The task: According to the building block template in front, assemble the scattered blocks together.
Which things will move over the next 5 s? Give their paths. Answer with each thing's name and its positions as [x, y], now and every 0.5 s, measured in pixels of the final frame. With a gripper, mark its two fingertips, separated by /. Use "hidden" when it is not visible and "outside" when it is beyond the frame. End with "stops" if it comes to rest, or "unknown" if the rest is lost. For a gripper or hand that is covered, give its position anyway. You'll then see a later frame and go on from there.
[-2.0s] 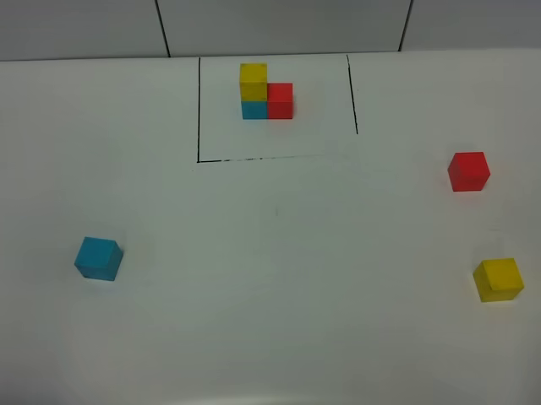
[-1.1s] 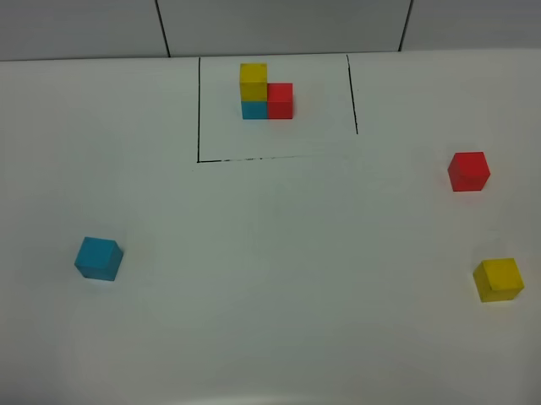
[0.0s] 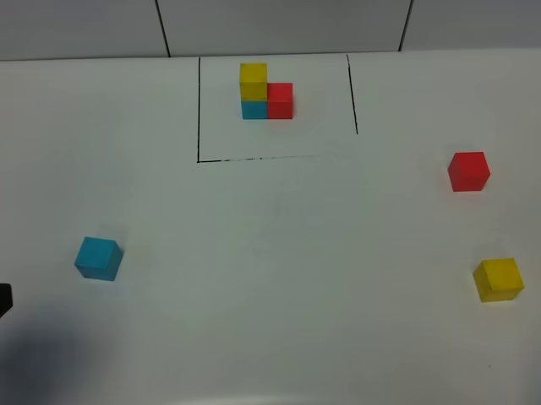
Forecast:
blue cube: [99, 258] [99, 258] [99, 258] [99, 258] [99, 258] [98, 251] [97, 236] [153, 206] [198, 188] [245, 189] [254, 199]
left gripper: [10, 305]/[0, 316] [60, 270]/[1, 271] [102, 259]/[29, 256] [117, 262]/[47, 260] [119, 272]/[63, 270] [115, 264]/[75, 260] [114, 248]/[76, 240] [150, 218]/[159, 201] [195, 206]/[200, 180] [242, 207]/[245, 179] [252, 217]/[254, 189]

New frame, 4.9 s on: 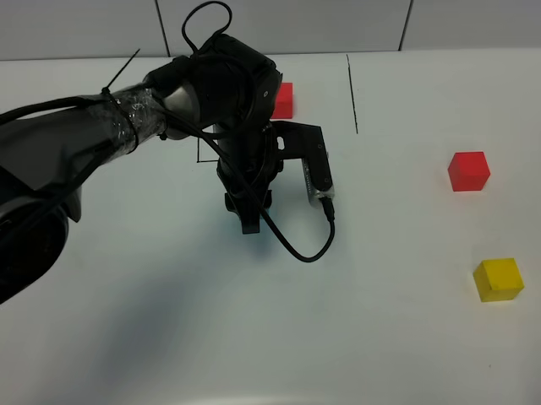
blue cube: [254, 197] [254, 205] [254, 212] [254, 212] [255, 210] stops
left gripper: [252, 215]/[254, 187] [251, 222]/[254, 194] [251, 229]/[254, 200] [251, 229]/[254, 200] [253, 228]/[256, 198] [251, 215]/[262, 187] [249, 202]/[267, 176] [167, 181]/[190, 163] [52, 157]/[78, 152] outside outside

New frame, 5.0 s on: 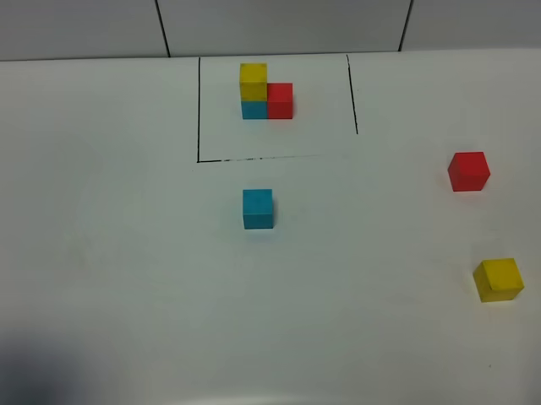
right gripper: outside outside outside outside outside outside outside outside [535, 219]/[539, 225] [527, 209]/[539, 216] [484, 175]/[502, 181]

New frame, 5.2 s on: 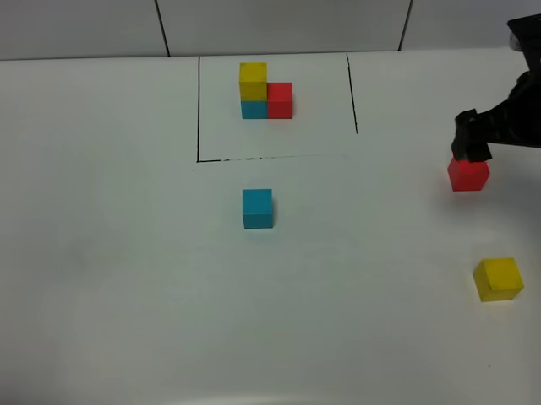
red cube: [468, 171] [468, 171] [469, 171] [462, 174] [431, 182] [361, 205] [317, 203] [305, 207] [299, 208] [293, 208] [287, 208]
right gripper: [457, 157]/[477, 160] [445, 170]/[494, 165] [441, 179]/[502, 169] [450, 179]/[481, 171] [420, 185]/[444, 181] [358, 195]/[366, 217] [316, 191]/[321, 218] [304, 194]/[309, 221] [298, 196]/[303, 223] [292, 195]/[296, 223] [287, 196]/[292, 224]

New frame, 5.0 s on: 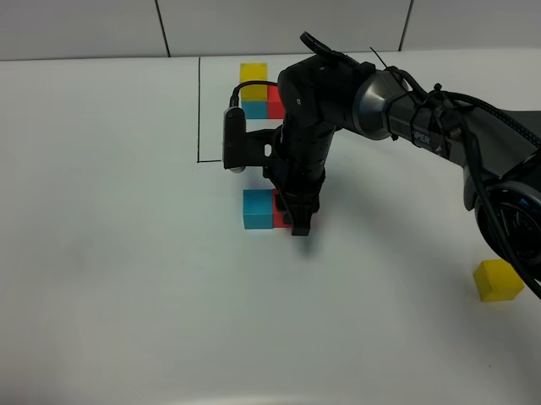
yellow cube: [498, 279] [498, 279] [498, 279] [498, 279] [498, 279] [498, 279] [498, 281] [431, 245] [320, 182] [276, 197] [258, 201]
right gripper: [287, 196]/[292, 224] [289, 197]/[295, 225] [347, 216]/[357, 235] [405, 235]/[419, 245] [463, 254]/[481, 255] [465, 279]/[513, 270] [474, 284]/[520, 272] [423, 243]/[436, 244] [326, 176]/[310, 195] [277, 186]/[273, 214] [256, 188]/[258, 221]

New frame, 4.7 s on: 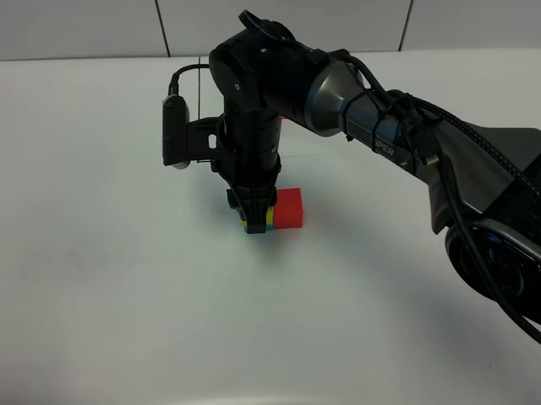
right gripper: [255, 191]/[256, 223] [257, 186]/[259, 219] [256, 183]/[258, 216] [256, 182]/[258, 215] [256, 183]/[259, 216] [256, 184]/[260, 217] [256, 184]/[260, 217] [258, 181]/[262, 221] [269, 168]/[272, 199] [341, 167]/[326, 184] [376, 186]/[374, 193]

